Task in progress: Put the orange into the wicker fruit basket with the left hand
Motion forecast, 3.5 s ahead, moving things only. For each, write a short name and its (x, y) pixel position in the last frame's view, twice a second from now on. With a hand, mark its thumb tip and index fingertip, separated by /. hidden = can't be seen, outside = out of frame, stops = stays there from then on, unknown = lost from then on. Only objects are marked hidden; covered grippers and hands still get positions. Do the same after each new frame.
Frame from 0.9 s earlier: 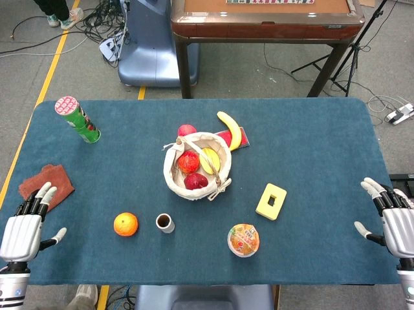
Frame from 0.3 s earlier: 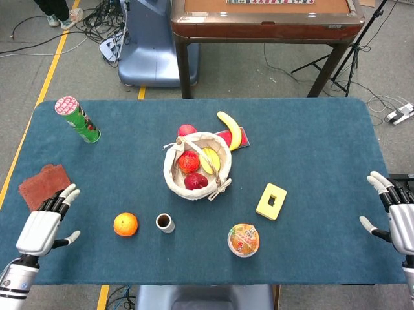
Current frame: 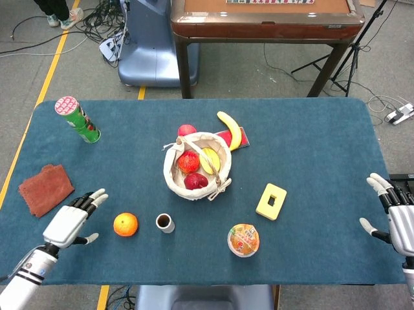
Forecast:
orange: (125, 224) (125, 224) (124, 221) (129, 188) (163, 182) (178, 173) (189, 167) (180, 170)
left robot hand: (97, 235)/(107, 196) (120, 242)/(135, 211) (122, 234)/(132, 209) (130, 202)/(136, 173) (162, 196)/(172, 168) (173, 187)/(186, 153) (146, 185)/(154, 146) (99, 205)/(103, 172)

